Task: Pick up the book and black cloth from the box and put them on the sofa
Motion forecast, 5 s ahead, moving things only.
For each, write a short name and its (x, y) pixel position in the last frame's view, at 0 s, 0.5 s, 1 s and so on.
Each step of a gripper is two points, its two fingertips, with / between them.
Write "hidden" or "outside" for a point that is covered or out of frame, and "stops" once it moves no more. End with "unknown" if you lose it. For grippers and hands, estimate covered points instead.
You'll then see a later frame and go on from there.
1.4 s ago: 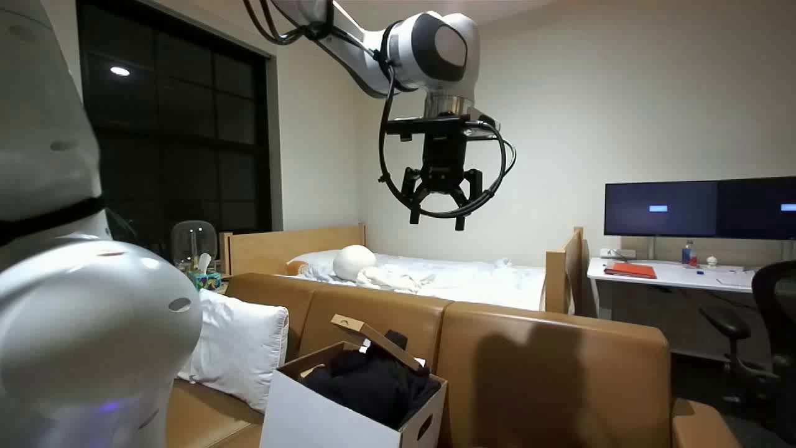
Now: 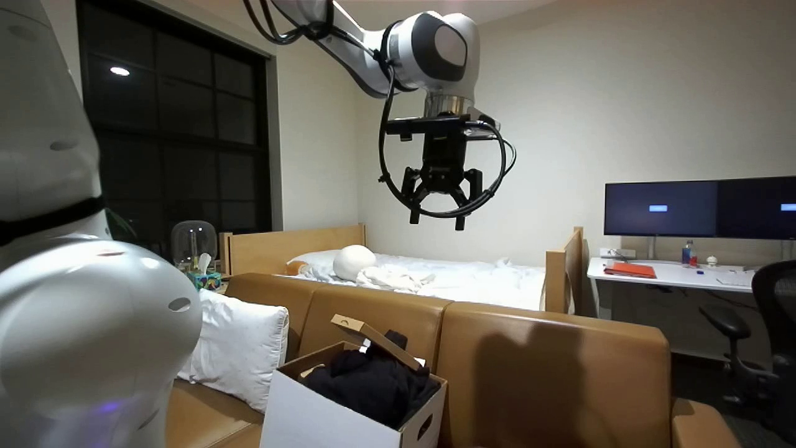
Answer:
gripper: (458, 230)/(416, 225) (458, 230)/(416, 225) (458, 230)/(416, 225) (426, 240)/(387, 240) (387, 261)/(350, 269) (370, 277)/(333, 287) (318, 311)/(281, 327) (326, 309)/(292, 328) (337, 301)/(309, 325) (342, 284)/(329, 311) (347, 306)/(335, 333)

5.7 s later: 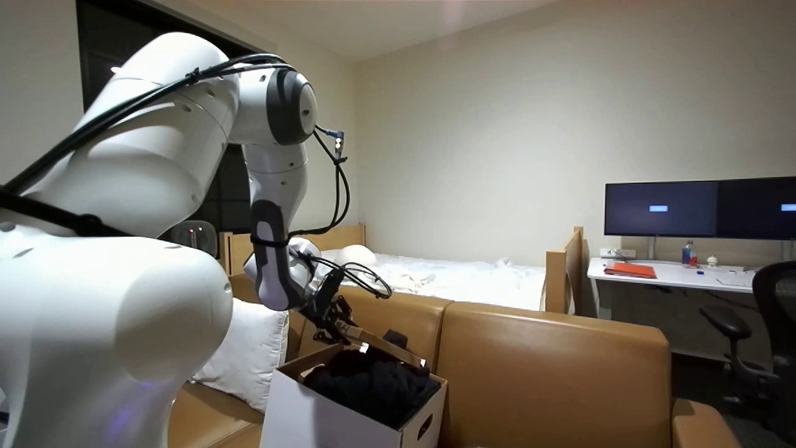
tan book: (381, 346) (386, 317) (391, 289) (411, 274) (464, 310) (527, 327) hidden hidden hidden hidden hidden
gripper: (355, 327)/(349, 343) (364, 320)/(360, 327) (357, 277)/(351, 283) (394, 235)/(386, 239) (466, 264)/(456, 265) (534, 312)/(521, 309) (580, 223)/(553, 223) (491, 237)/(457, 235) (389, 289)/(358, 282) (307, 326)/(272, 324) (355, 336)/(325, 350)

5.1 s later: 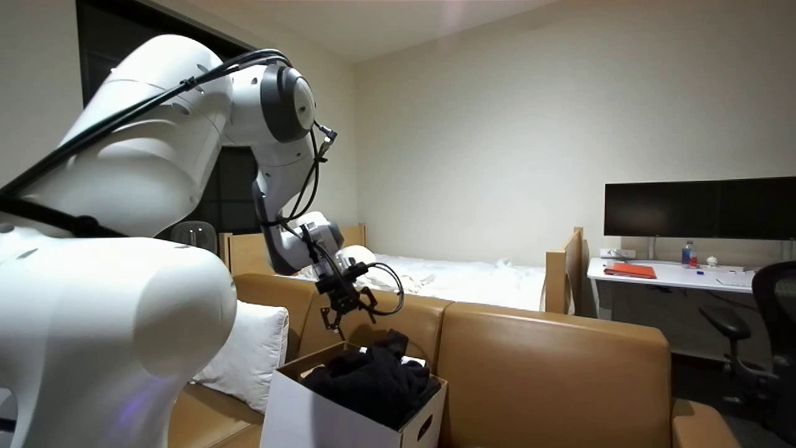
black cloth: (371, 382) (371, 383) (372, 385) (371, 384) (368, 377) (361, 360) (352, 330) (355, 306) (360, 271) (369, 239) (470, 230)
gripper: (372, 324)/(344, 339) (377, 349)/(350, 365) (377, 368)/(358, 383) (370, 374)/(362, 381) (359, 355)/(352, 359) (351, 289)/(345, 293) (333, 229)/(326, 232) (323, 211)/(316, 214) (355, 143)/(348, 146) (390, 76)/(383, 80) (464, 10)/(457, 18)

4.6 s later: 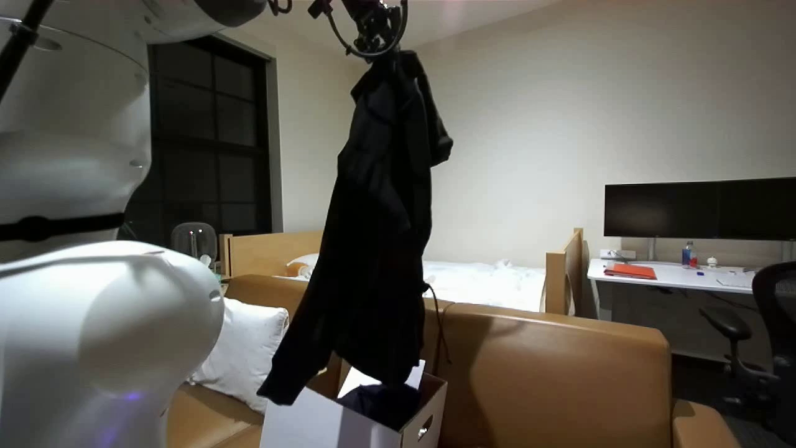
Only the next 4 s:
black cloth: (372, 234) (494, 229) (505, 307) (508, 391) (510, 431) stops
gripper: (401, 62)/(394, 67) (472, 12)/(464, 18) (497, 49)/(487, 50) (480, 50)/(459, 38) (480, 35)/(452, 17) (466, 56)/(434, 52) (450, 97)/(418, 101) (431, 126)/(401, 135) (432, 127)/(401, 136)

